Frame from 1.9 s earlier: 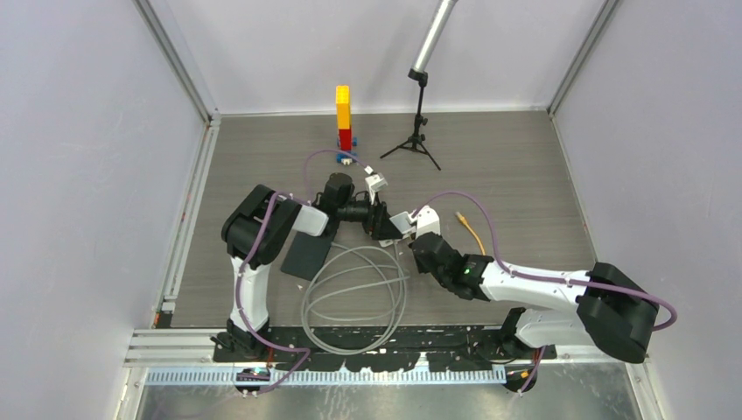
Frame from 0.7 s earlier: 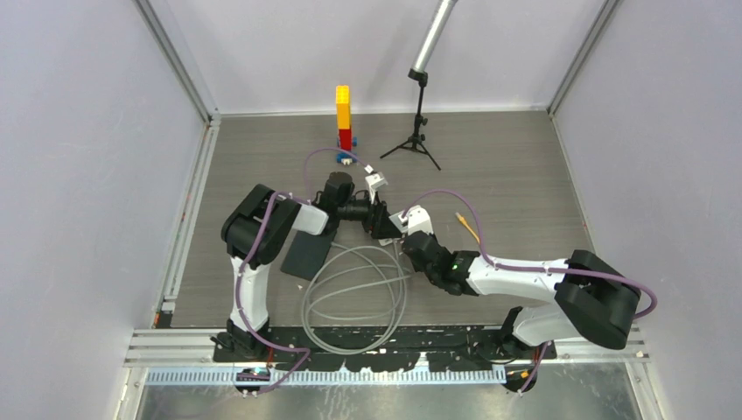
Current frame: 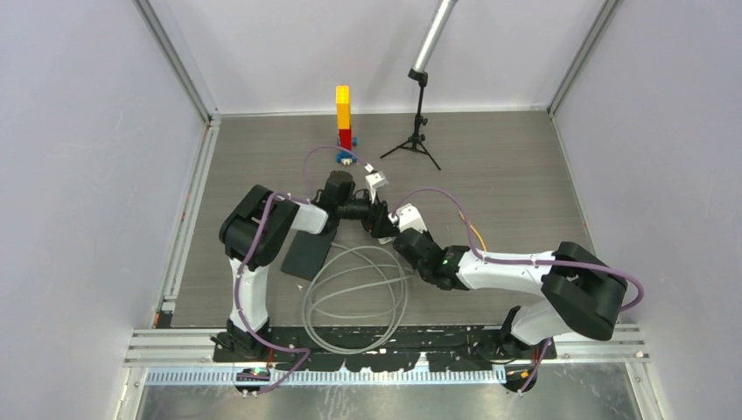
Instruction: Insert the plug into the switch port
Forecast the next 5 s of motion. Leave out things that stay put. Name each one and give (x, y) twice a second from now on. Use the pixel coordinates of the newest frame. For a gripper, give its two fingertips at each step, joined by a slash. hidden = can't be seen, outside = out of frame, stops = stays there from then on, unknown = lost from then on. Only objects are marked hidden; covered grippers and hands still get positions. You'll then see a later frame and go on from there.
orange ethernet cable: (456, 249) (457, 249) (458, 249) (459, 250) (459, 251) (459, 251) (459, 250) (460, 248) (459, 249) (457, 269) (455, 270)
robot's right gripper: (419, 244)/(419, 244) (420, 243)/(420, 243) (421, 242)/(421, 242) (422, 239)/(422, 239) (422, 238)/(422, 238) (421, 238)/(421, 238) (421, 236)/(421, 236) (420, 235)/(420, 235) (417, 234)/(420, 232) (426, 221)/(447, 215) (456, 230)/(483, 230)

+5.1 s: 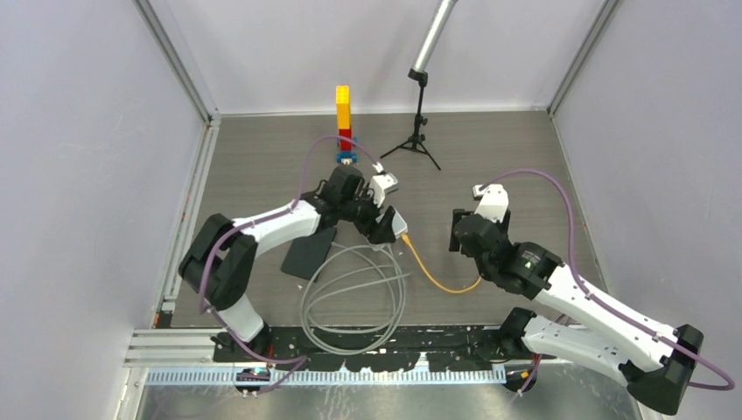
small white network switch: (390, 229) (369, 205) (357, 186) (352, 179) (354, 186) (370, 197) (388, 198) (383, 202) (409, 205) (415, 205) (420, 205)
orange ethernet cable: (454, 269) (429, 238) (405, 223) (399, 218) (411, 206) (426, 213) (430, 218) (424, 207) (429, 202) stops
coiled grey cable: (354, 297) (356, 295) (358, 296) (359, 297) (364, 296) (370, 294) (366, 294) (365, 294) (367, 288) stops
robot's left gripper: (383, 222)/(395, 238) (362, 200)/(377, 214) (350, 177)/(366, 193) (344, 170)/(361, 187) (336, 169)/(355, 183) (361, 194)/(378, 203) (367, 191)/(391, 203) (340, 180)/(368, 194) (339, 191)/(364, 209) (355, 191)/(373, 219) (381, 206)/(391, 241)
robot's right gripper: (457, 231)/(484, 231) (427, 247)/(450, 239) (405, 248)/(421, 232) (396, 245)/(408, 234) (413, 214)/(414, 214) (432, 234)/(433, 234) (430, 229)/(430, 229) (423, 216)/(424, 216) (420, 205)/(420, 205) (416, 198)/(416, 198) (418, 194)/(418, 194)

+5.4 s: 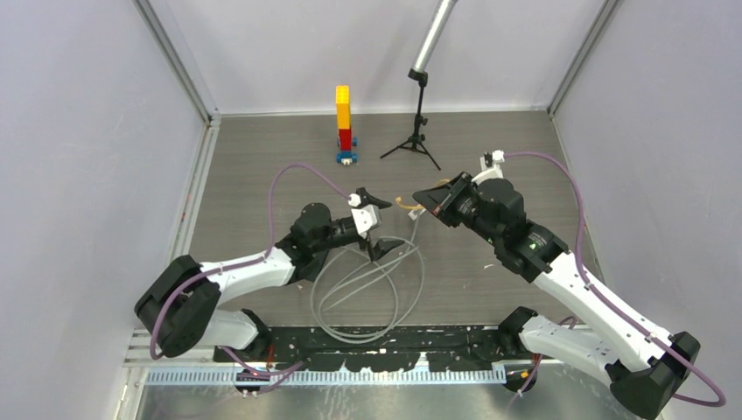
small white network switch: (424, 204) (427, 208) (430, 214) (429, 215) (430, 218) (433, 225) (435, 230) (434, 228) (432, 224) (428, 217) (426, 214)
orange ethernet cable: (424, 201) (424, 204) (424, 208) (420, 200) (421, 219) (429, 259) (435, 271) (438, 275) (438, 264) (431, 235) (428, 219)
robot's left gripper: (391, 204)/(403, 239) (395, 201)/(404, 224) (400, 202)/(404, 212) (396, 209)/(396, 211) (379, 214)/(379, 215) (391, 248)/(390, 249) (394, 251)/(394, 252) (396, 256)/(395, 257) (383, 218)/(389, 260) (339, 204)/(370, 222) (395, 201)/(418, 225)
robot's right gripper: (416, 195)/(417, 195) (414, 199)/(414, 199) (416, 205)/(416, 205) (421, 209)/(431, 217) (433, 234)/(445, 233) (415, 242)/(427, 233) (408, 262)/(417, 256) (397, 265)/(398, 264) (410, 255)/(411, 254) (427, 238)/(428, 236) (429, 226)/(430, 225)

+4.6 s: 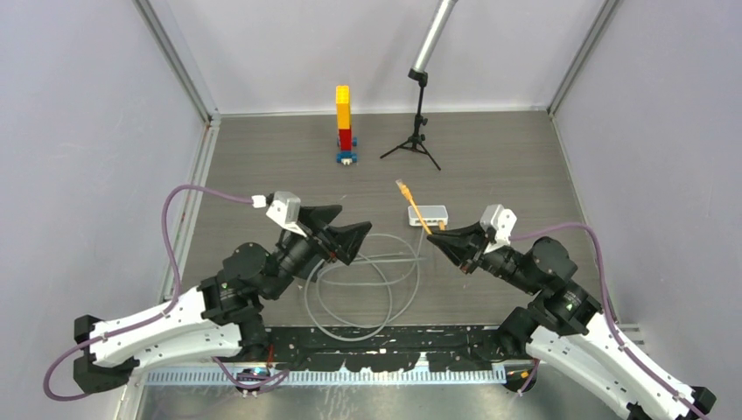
small white network switch: (428, 216) (425, 214) (427, 217) (429, 220) (431, 225) (433, 232) (432, 228) (430, 221) (429, 217) (429, 218) (431, 229)
orange ethernet cable: (429, 227) (428, 217) (437, 228) (445, 237) (447, 244) (447, 259) (446, 251) (444, 235) (443, 225) (442, 229) (436, 258)
robot's left gripper: (344, 206)/(372, 221) (402, 203)/(424, 227) (425, 210)/(430, 219) (440, 237)/(440, 238) (449, 241)/(450, 247) (452, 270)/(451, 271) (452, 277)/(449, 287) (413, 205)/(427, 248) (431, 196)/(448, 223) (436, 195)/(442, 204) (440, 216)/(441, 219)
robot's right gripper: (427, 234)/(428, 232) (431, 228)/(432, 227) (438, 238)/(439, 237) (441, 250)/(441, 248) (442, 254)/(443, 252) (441, 272)/(445, 249) (429, 278)/(429, 278) (439, 243)/(439, 243) (437, 229)/(437, 229) (437, 231)/(437, 231) (432, 251)/(444, 224)

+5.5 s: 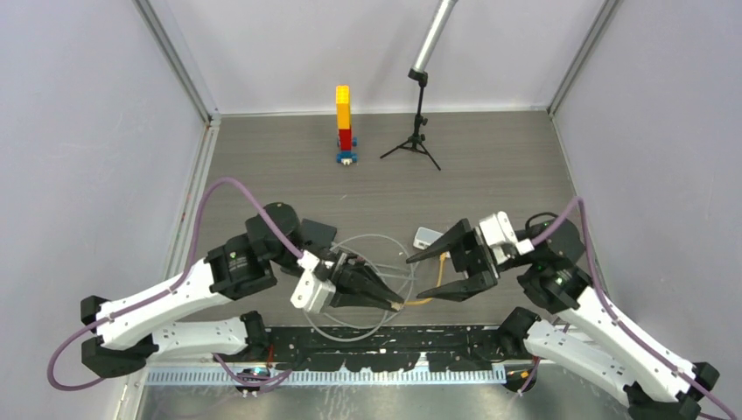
small white network switch: (432, 240) (434, 238) hidden hidden hidden (435, 238) (435, 239) (436, 241) (437, 240) (442, 235) (453, 226)
orange ethernet cable: (430, 289) (422, 289) (419, 289) (418, 289) (421, 286) (426, 279) (433, 264) (432, 259) (432, 243) (443, 216) (451, 206)
coiled grey cable: (362, 285) (362, 285) (362, 285) (362, 285) (362, 285) (363, 285) (364, 285) (365, 285) (366, 286) (370, 289) (380, 292)
robot's left gripper: (402, 306)/(401, 308) (393, 306)/(392, 308) (386, 313)/(384, 314) (386, 316)/(384, 317) (399, 302)/(368, 332) (361, 248)/(364, 298) (322, 200)/(360, 221) (278, 221)/(310, 210) (275, 254)/(300, 242) (310, 285)/(337, 281) (373, 292)/(399, 294)
robot's right gripper: (415, 292)/(406, 260) (413, 310)/(396, 282) (396, 306)/(380, 283) (385, 308)/(373, 293) (378, 298)/(378, 298) (404, 259)/(404, 259) (423, 233)/(423, 233) (431, 220)/(431, 220) (398, 213)/(398, 213) (450, 175)/(450, 175) (464, 136)/(464, 136)

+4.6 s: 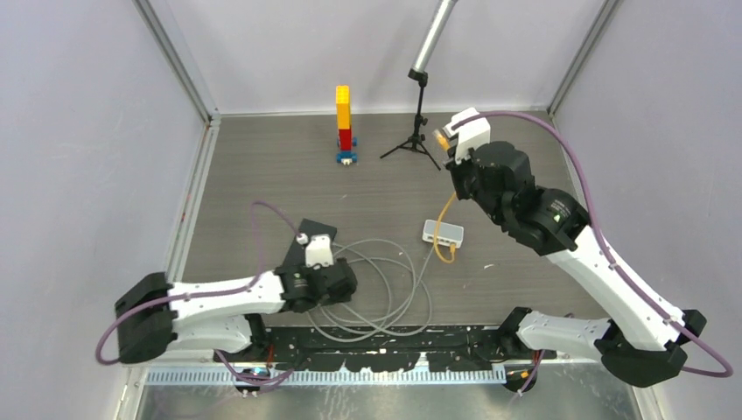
small white network switch: (443, 233) (457, 224) (471, 214) (476, 211) (473, 213) (470, 216) (470, 217) (469, 218) (466, 222) stops
orange ethernet cable: (446, 209) (453, 205) (459, 201) (456, 204) (439, 229) (422, 254) (416, 269) (414, 273) (408, 273) stops
coiled grey cable: (371, 290) (383, 292) (395, 295) (400, 296) (398, 297) (396, 298) (395, 298) (394, 299) stops
robot's left gripper: (318, 292)/(345, 289) (390, 288)/(415, 291) (384, 268)/(418, 276) (339, 240)/(375, 245) (274, 252)/(310, 247) (287, 253)/(322, 251) (290, 249)/(323, 244) (284, 253)/(316, 242) (282, 257)/(311, 241) (287, 248)/(316, 232) (287, 253)/(315, 237)
robot's right gripper: (455, 164)/(455, 164) (468, 123)/(468, 123) (462, 148)/(462, 148) (443, 162)/(443, 162) (379, 212)/(379, 212) (375, 236)/(375, 236) (370, 259)/(370, 259) (367, 265)/(367, 265) (348, 256)/(348, 256) (354, 256)/(354, 256) (360, 265)/(360, 265)

